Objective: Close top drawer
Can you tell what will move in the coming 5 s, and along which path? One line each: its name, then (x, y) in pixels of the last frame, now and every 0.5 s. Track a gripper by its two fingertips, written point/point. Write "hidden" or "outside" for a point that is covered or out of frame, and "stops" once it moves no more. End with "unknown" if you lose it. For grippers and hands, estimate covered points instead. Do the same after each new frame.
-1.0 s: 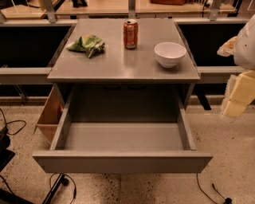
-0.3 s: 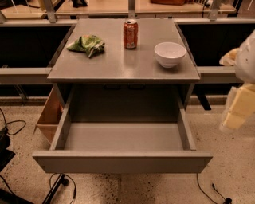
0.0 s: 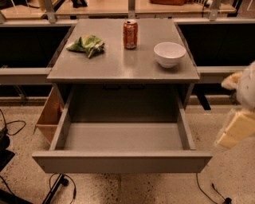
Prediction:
gray top drawer: (124, 130) (124, 130) (124, 130) (124, 130) (124, 130) (124, 129) (124, 127) (124, 124) (124, 122) (124, 119) (124, 113)
robot gripper with yellow fingers: (222, 84)/(218, 146) (203, 134)/(198, 161) (178, 184)/(180, 186) (175, 182)/(176, 185) (172, 181)/(172, 184) (170, 178)/(169, 183) (169, 174)/(167, 180) (167, 168)/(166, 175) (165, 163)/(164, 167) (166, 158)/(165, 161) (165, 152)/(166, 154)

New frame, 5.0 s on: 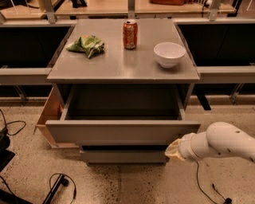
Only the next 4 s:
gray top drawer: (124, 113) (124, 108) (124, 103) (123, 101) (124, 100) stops
robot gripper with yellow fingers: (165, 152)/(166, 154) (164, 133)/(165, 135) (163, 122)/(164, 124) (162, 115)/(163, 118) (163, 115)/(163, 118) (163, 113)/(162, 122) (165, 107)/(162, 133) (166, 107)/(162, 129) (169, 117)/(168, 122)

